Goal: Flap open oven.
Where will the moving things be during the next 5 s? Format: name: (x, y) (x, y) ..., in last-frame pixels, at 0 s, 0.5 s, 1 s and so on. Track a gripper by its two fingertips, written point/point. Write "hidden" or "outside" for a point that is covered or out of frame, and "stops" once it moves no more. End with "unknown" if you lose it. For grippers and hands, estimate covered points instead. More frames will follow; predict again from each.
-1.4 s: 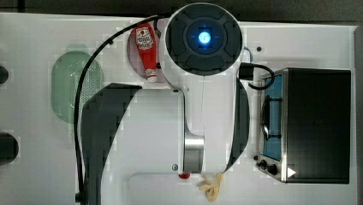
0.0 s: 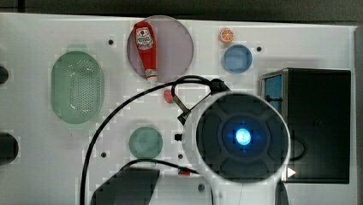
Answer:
blue oven door with black handle: (272, 117) (272, 117) (272, 117) (272, 117) (272, 117) (272, 117) (272, 117) (269, 117) (259, 117) (252, 117) (245, 116)
gripper: (207, 146)/(198, 136) (226, 139)/(216, 132) (263, 123)/(253, 119) (283, 124)/(272, 121) (282, 125)/(272, 122) (282, 121)/(273, 120) (282, 119)/(272, 118) (271, 118)/(261, 117) (256, 114)/(247, 114) (230, 117)/(223, 118) (221, 120)/(214, 120)

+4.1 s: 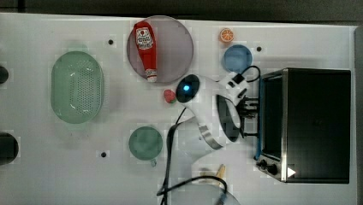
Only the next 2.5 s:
blue oven door with black handle: (258, 117) (251, 117) (244, 116) (240, 116) stops
gripper: (252, 113)/(243, 114) (228, 118)/(221, 119) (221, 119)/(215, 120) (203, 112)/(197, 109) (186, 88)/(180, 81) (191, 98)/(184, 88)

